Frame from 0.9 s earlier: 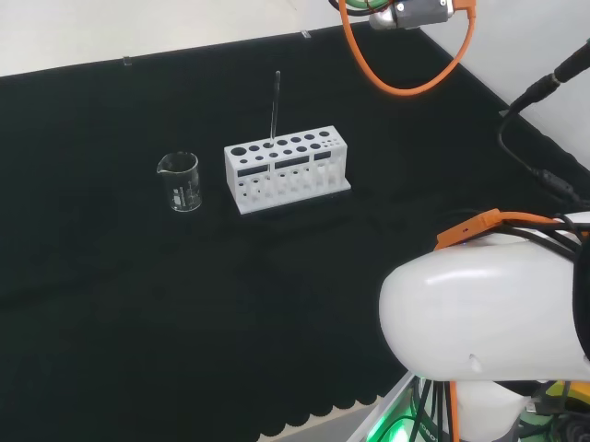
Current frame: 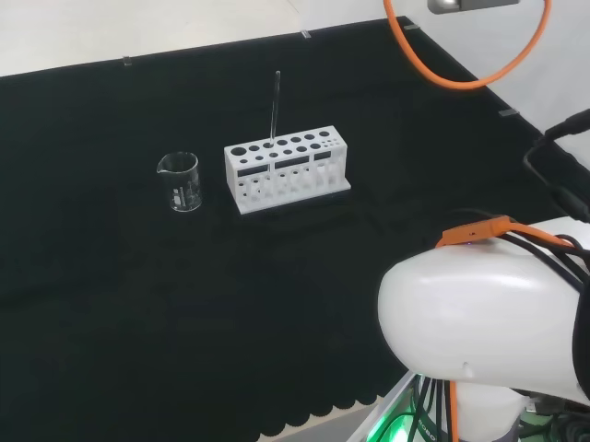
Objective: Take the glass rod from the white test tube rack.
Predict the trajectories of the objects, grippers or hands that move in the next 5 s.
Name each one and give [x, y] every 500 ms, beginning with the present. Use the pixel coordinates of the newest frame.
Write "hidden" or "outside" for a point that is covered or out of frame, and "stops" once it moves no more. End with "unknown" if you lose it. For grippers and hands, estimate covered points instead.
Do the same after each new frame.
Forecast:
robot's hand: outside outside outside outside outside outside outside outside [269, 24] [270, 34] [262, 60]

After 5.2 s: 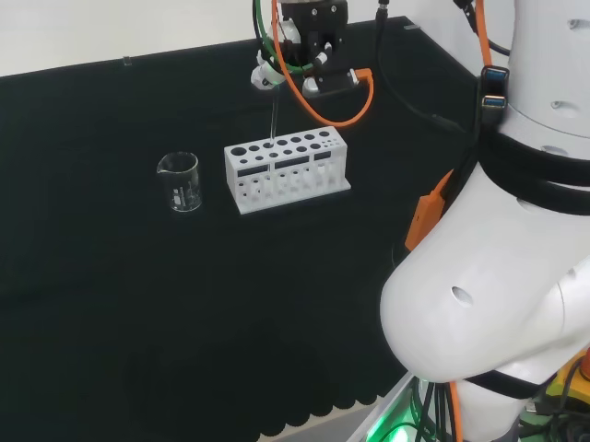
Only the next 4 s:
clear glass rod: [274, 126] [269, 127] [269, 127] [272, 126] [270, 123] [268, 109] [268, 87] [268, 72] [266, 72]
robot's hand: [261, 65] [260, 82] [261, 81] [277, 83] [270, 73] [263, 70] [263, 36] [261, 21] [258, 23]

